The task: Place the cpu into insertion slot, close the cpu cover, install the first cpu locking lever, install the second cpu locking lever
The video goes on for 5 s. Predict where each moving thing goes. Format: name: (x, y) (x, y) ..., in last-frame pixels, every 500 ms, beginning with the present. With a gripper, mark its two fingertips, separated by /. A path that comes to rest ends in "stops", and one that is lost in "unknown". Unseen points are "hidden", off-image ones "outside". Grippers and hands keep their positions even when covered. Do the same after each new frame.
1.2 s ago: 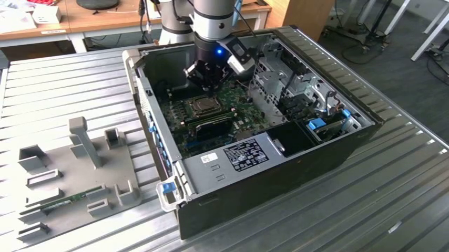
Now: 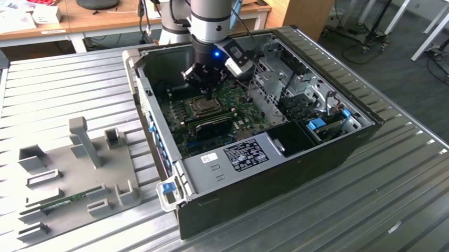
gripper: (209, 97)/(208, 97) (208, 98)/(208, 98) (208, 98)/(208, 98) (208, 98)/(207, 98) (207, 99)/(207, 99) (207, 99)/(207, 99) (206, 100)/(206, 100) (205, 100)/(205, 101) (205, 102)/(205, 102) (204, 103)/(204, 103) (203, 105)/(203, 106)

